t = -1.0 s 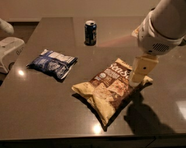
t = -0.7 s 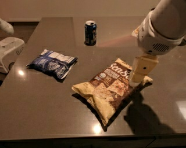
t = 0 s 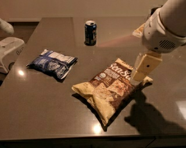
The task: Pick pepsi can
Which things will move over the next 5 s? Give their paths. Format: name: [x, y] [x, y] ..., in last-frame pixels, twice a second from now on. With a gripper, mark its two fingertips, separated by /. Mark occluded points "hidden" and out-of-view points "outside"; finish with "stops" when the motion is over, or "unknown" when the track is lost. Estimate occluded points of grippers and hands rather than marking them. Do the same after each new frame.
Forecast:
robot gripper with tan fingers: [134, 83]/[134, 34] [136, 81]/[138, 33] [141, 76]/[150, 28] [143, 73]/[155, 29] [146, 71]/[159, 29] [148, 69]/[169, 25] [148, 72]/[184, 18] [148, 72]/[184, 18] [148, 72]/[184, 18] [147, 71]/[184, 17] [146, 70]/[184, 17]

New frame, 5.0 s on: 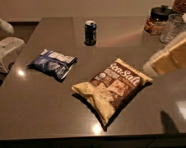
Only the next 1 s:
robot gripper with tan fingers: [146, 70]/[184, 17] [106, 57]/[143, 16] [74, 53]/[103, 20]

